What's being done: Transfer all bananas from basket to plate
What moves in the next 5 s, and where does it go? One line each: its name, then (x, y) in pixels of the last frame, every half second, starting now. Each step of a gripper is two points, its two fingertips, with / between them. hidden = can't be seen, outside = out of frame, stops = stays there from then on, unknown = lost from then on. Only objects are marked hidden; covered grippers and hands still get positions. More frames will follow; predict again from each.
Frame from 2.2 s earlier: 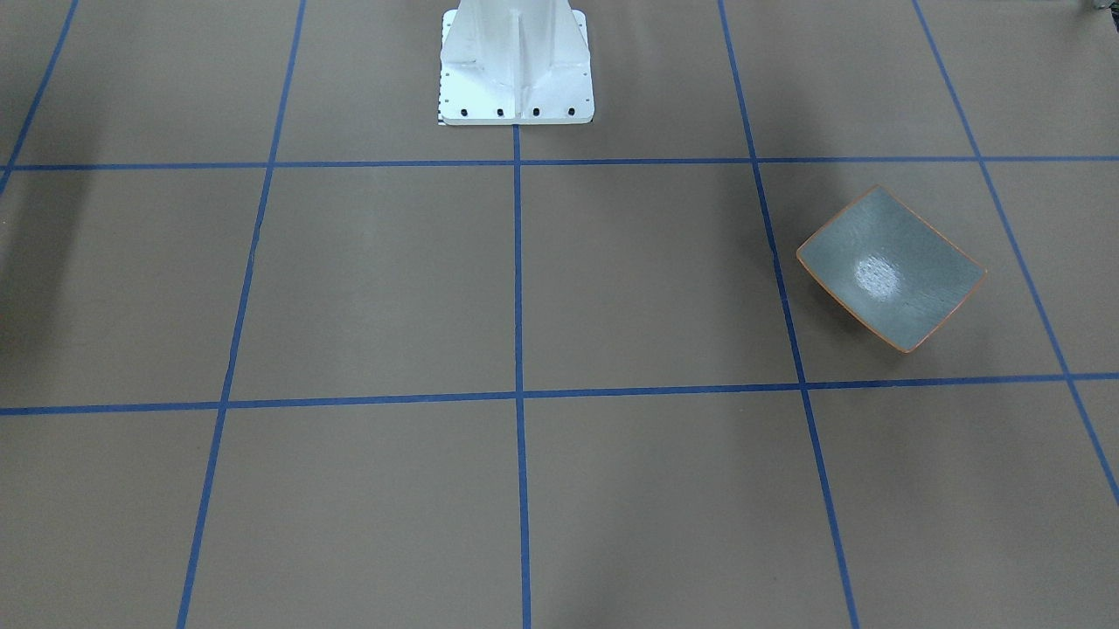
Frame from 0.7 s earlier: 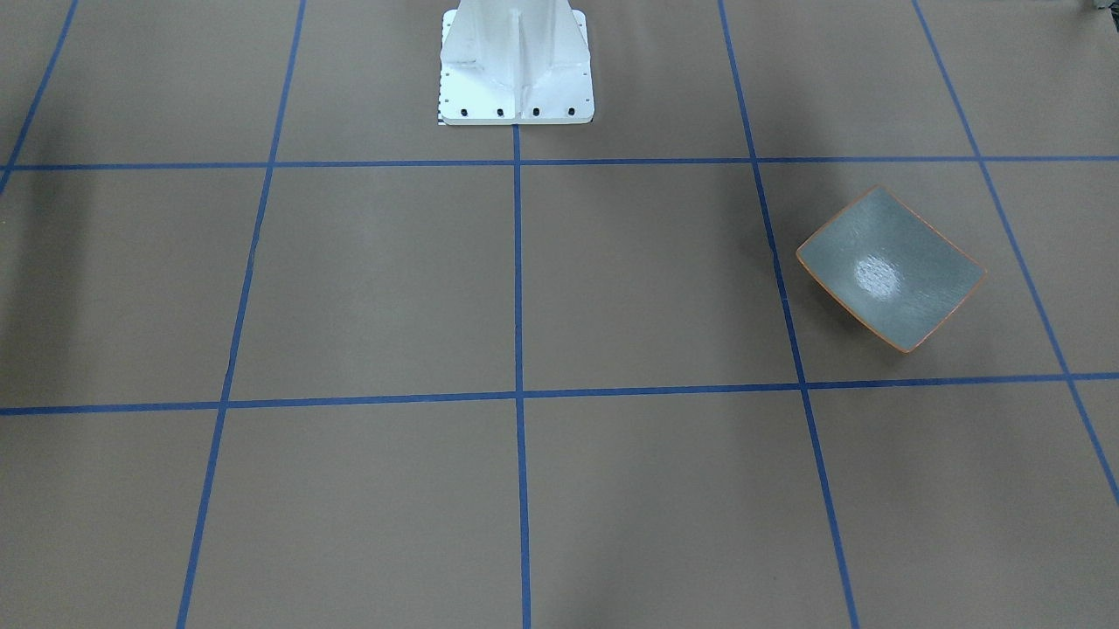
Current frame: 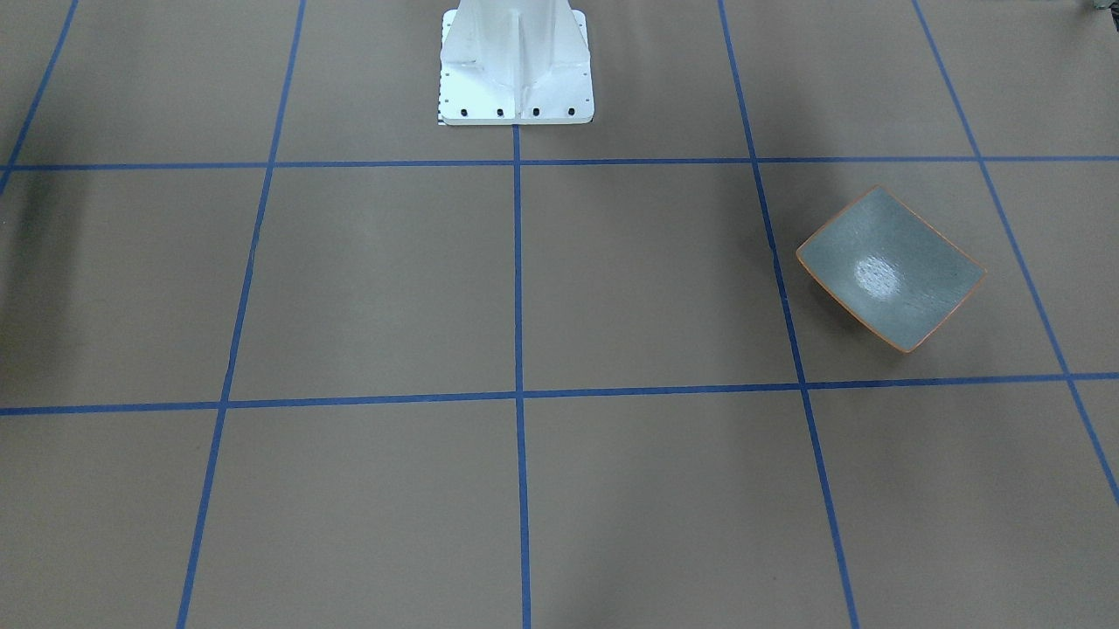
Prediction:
robot's left gripper: outside outside outside outside outside outside outside outside outside outside (1076, 221)/(1006, 178)
robot's right gripper: outside outside outside outside outside outside outside outside (0, 365)/outside (195, 343)/(162, 349) (339, 294)/(308, 300)

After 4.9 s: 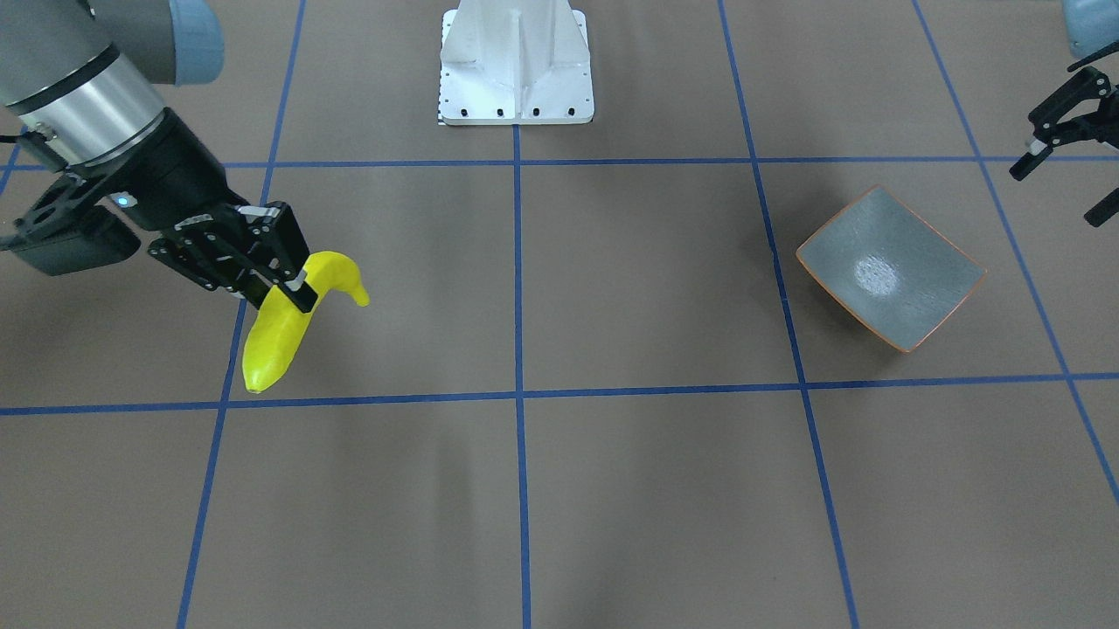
slender yellow banana: (292, 316) (361, 288) (428, 259) (469, 220) (510, 181) (531, 154) (539, 133) (547, 113) (558, 112) (569, 123) (651, 139)
robot's left gripper: (1089, 220)/(1018, 178) (968, 225)/(906, 182) (818, 215)/(758, 164) (666, 171)/(612, 104) (618, 147)/(569, 73) (591, 129)/(547, 52) (581, 119)/(540, 41) (563, 107)/(540, 64) (561, 104)/(542, 69) (570, 109)/(552, 76) (628, 124)/(610, 96)
robot's right gripper: (325, 300)/(294, 306) (418, 259)/(388, 265) (459, 237)/(428, 244) (503, 197)/(471, 208) (545, 151)/(513, 166) (566, 105)/(534, 124) (574, 84)/(543, 105) (575, 66)/(544, 88) (576, 60)/(540, 87) (559, 56)/(489, 108) (443, 166)/(371, 203)

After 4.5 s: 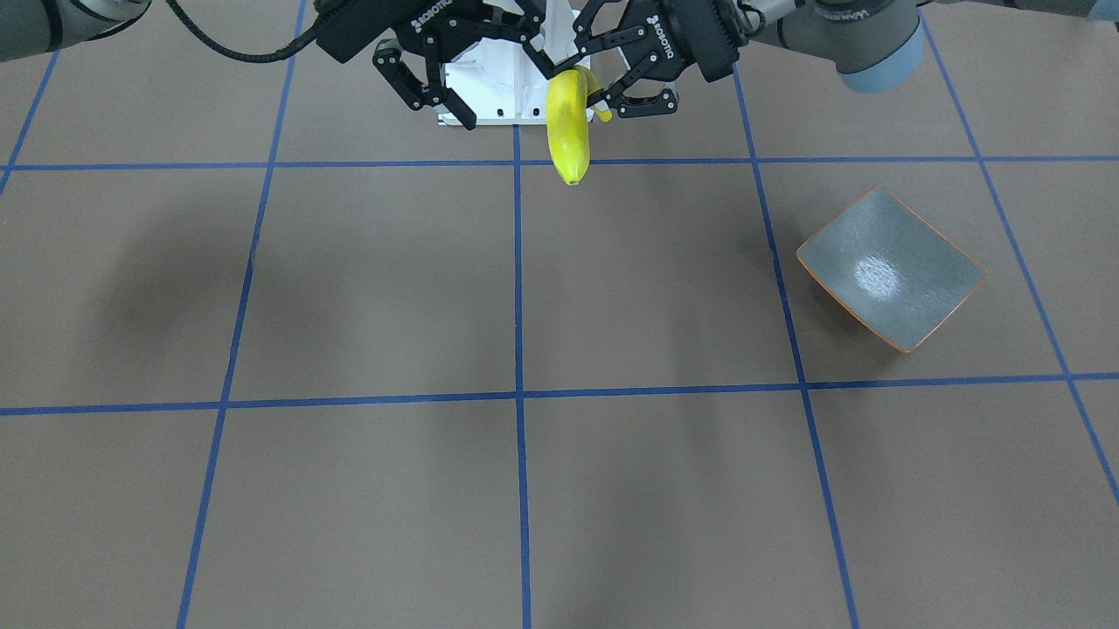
slender yellow banana: (570, 124) (656, 140) (737, 159) (808, 183) (857, 212) (877, 247) (898, 282) (890, 276) (881, 269) stops
robot's left gripper: (571, 110)/(553, 78) (634, 124)/(616, 97) (734, 137)/(715, 116) (811, 159)/(792, 145) (839, 187)/(819, 179) (856, 232)/(835, 228) (879, 258)/(856, 255) (905, 264)/(857, 254) (963, 259)/(906, 243) (973, 259)/(915, 240) (971, 258)/(913, 237)
robot's right gripper: (555, 59)/(485, 111) (432, 176)/(360, 212) (255, 288)/(173, 313) (78, 306)/outside outside outside outside outside outside outside outside

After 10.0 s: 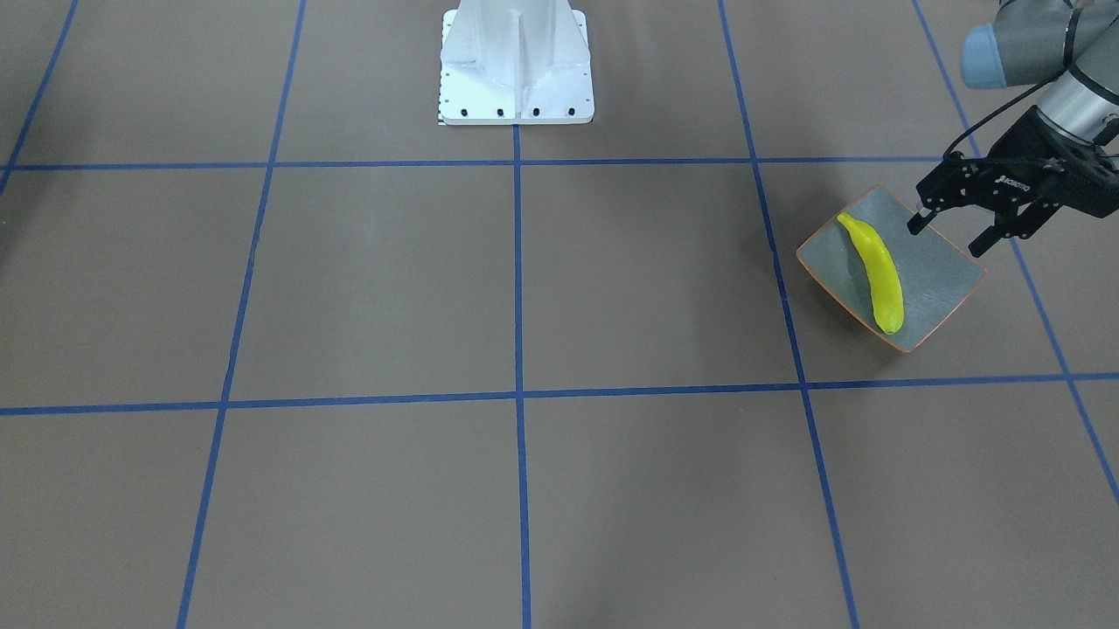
brown-tipped yellow banana: hidden hidden hidden hidden (180, 292) (241, 256) (341, 197) (441, 137) (482, 106) (500, 84) (505, 79)
robot's left gripper: (970, 253)/(913, 232) (970, 255)/(912, 234) (969, 255)/(911, 234) (952, 260)/(893, 234) (877, 256)/(820, 223) (735, 202)/(679, 149) (618, 157)/(570, 84) (565, 131)/(523, 53) (539, 115)/(500, 35) (526, 108)/(488, 30) (517, 102)/(484, 33)
robot's right gripper: outside outside outside outside (127, 318)/(86, 332) (308, 238)/(273, 252) (413, 172)/(382, 191) (472, 117)/(443, 140) (510, 76)/(481, 102) (526, 60)/(497, 87) (526, 42)/(498, 71)

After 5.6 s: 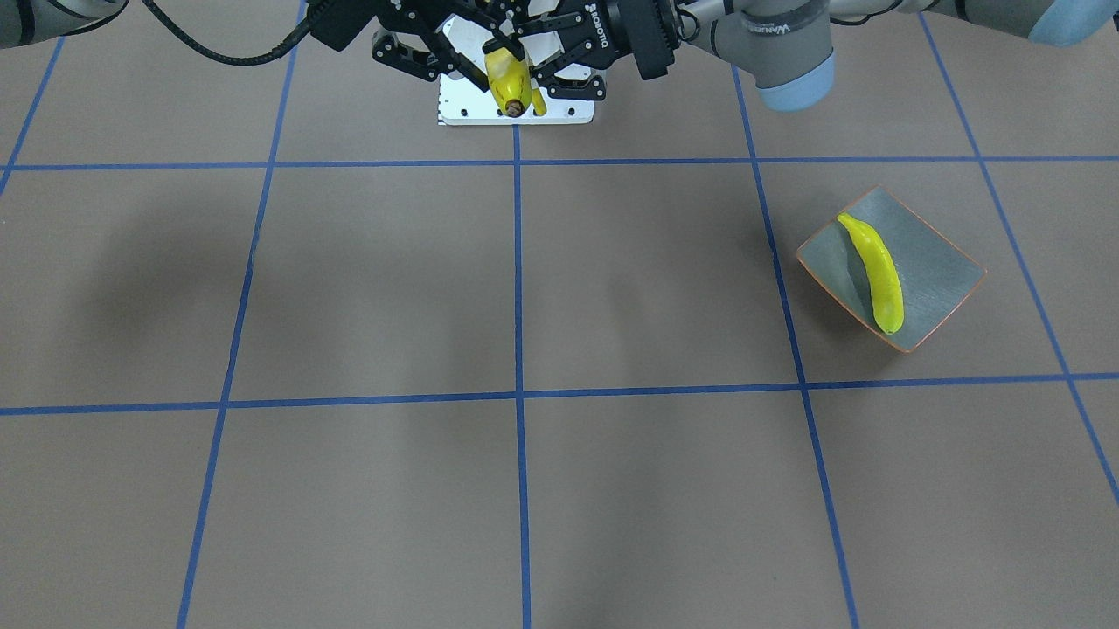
brown-tipped yellow banana: (510, 80) (548, 100) (591, 123) (710, 171) (797, 205) (872, 233) (896, 250) (907, 263) (917, 276) stops
robot's left gripper: (501, 85)/(486, 53) (507, 90)/(493, 61) (576, 125)/(562, 100) (687, 173)/(672, 155) (789, 205)/(771, 195) (851, 229)/(831, 226) (908, 232)/(885, 232) (930, 251)/(907, 251) (935, 282)/(908, 284) (980, 288)/(914, 288) (1006, 268)/(933, 263)
robot's right gripper: (527, 39)/(497, 70) (523, 17)/(461, 81) (431, 110)/(363, 161) (267, 283)/(192, 311) (112, 334)/(29, 358) outside outside outside outside outside outside

